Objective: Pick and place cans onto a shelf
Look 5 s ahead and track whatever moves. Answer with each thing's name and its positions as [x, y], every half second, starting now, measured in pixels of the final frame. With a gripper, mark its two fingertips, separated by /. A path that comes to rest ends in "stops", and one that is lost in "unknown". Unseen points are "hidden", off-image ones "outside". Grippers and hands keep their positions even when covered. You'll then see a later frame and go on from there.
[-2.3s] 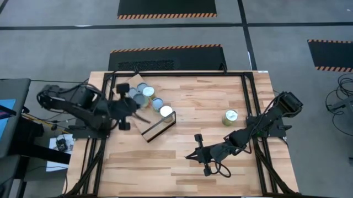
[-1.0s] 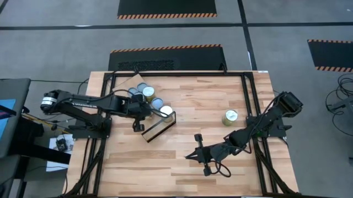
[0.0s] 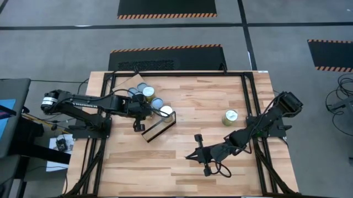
tall yellow-green can: [229, 118] [229, 118] [229, 118] [229, 118] [229, 118] [229, 118] hidden hidden hidden hidden [192, 136]
robot's left gripper: [147, 114]/[147, 115] [147, 114]/[147, 114] [147, 112]/[147, 114] [148, 111]/[148, 113] [147, 115]/[147, 115] [142, 123]/[142, 123] stops
robot's right gripper: [186, 159]/[186, 158] [187, 160]/[186, 160] [186, 160]/[186, 160] [186, 160]/[186, 160] [200, 143]/[200, 143] [218, 126]/[219, 123] [224, 121]/[228, 115] [227, 116]/[232, 112] [227, 115]/[229, 112] [221, 117]/[221, 117] [197, 134]/[197, 134]

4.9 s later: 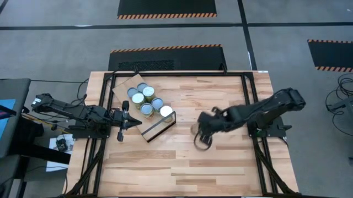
tall yellow-green can: [198, 129] [182, 134] [170, 131] [163, 141] [159, 139] [153, 114] stops
robot's left gripper: [142, 123]/[142, 123] [142, 123]/[142, 123] [142, 123]/[142, 123] [142, 123]/[142, 123] [142, 123]/[142, 123] [141, 116]/[141, 116] [141, 116]/[142, 117] [143, 115]/[143, 120] [148, 117]/[148, 122] [148, 117]/[147, 120] [150, 116]/[149, 121]
robot's right gripper: [203, 128]/[203, 128] [173, 149]/[173, 148] [164, 136]/[164, 136] [165, 140]/[164, 140] [163, 144]/[163, 144] [157, 110]/[157, 110] [157, 118]/[157, 118] [156, 119]/[156, 119] stops

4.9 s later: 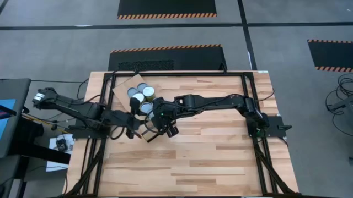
robot's left gripper: [149, 115]/[148, 120] [151, 118]/[151, 120] [150, 120]/[150, 120] [146, 122]/[146, 122] [148, 120]/[148, 120] [148, 120]/[148, 120] [148, 119]/[148, 119] [149, 116]/[149, 118] [148, 114]/[148, 118] [144, 114]/[144, 115] [143, 114]/[143, 115]
robot's right gripper: [156, 121]/[156, 121] [156, 121]/[155, 121] [154, 124]/[153, 122] [165, 119]/[165, 119] [181, 114]/[181, 114] [183, 113]/[183, 113] [183, 114]/[183, 113] [183, 114]/[183, 113] [176, 116]/[176, 116] [194, 105]/[194, 104] [202, 94]/[204, 91]

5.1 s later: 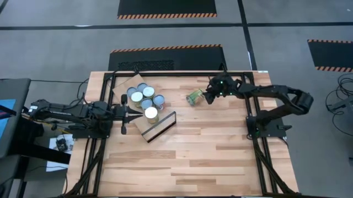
tall green can: [195, 97] [192, 96] [188, 94] [186, 94] [186, 95] [183, 92] [179, 95] [172, 101] [169, 105] [168, 109] [168, 109]
robot's right gripper: [202, 94]/[205, 90] [199, 94]/[201, 91] [197, 94]/[198, 91] [194, 89]/[195, 86] [192, 90]/[193, 89] [190, 93]/[190, 93] [190, 94]/[190, 94] [179, 101]/[179, 101] [178, 105]/[178, 105] [176, 107]/[176, 107] [175, 107]/[174, 107]

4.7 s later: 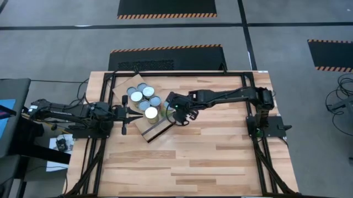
tall green can: [168, 109] [168, 108] [170, 108] hidden [191, 98] [191, 97] [191, 97] [189, 91] [188, 90] [188, 93] [190, 95]
robot's right gripper: [176, 107]/[176, 107] [175, 107]/[174, 107] [173, 109]/[172, 108] [170, 109]/[168, 108] [191, 99]/[191, 98] [202, 92]/[203, 90] [197, 93]/[199, 90] [196, 93]/[196, 92] [193, 94]/[193, 94] [196, 93]/[196, 92] [197, 100]/[197, 99]

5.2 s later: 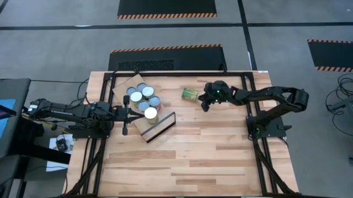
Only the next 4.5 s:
tall green can: [190, 95] [188, 93] [185, 92] [185, 90] [183, 88] [182, 87] [182, 86] [182, 86] [188, 93] [197, 106]
robot's right gripper: [198, 98]/[199, 97] [194, 97]/[197, 94] [193, 96]/[195, 93] [192, 94]/[194, 91] [187, 93]/[190, 90] [188, 92]/[189, 90] [188, 91]/[189, 90] [187, 91]/[187, 91] [191, 90]/[191, 90] [193, 96]/[193, 96]

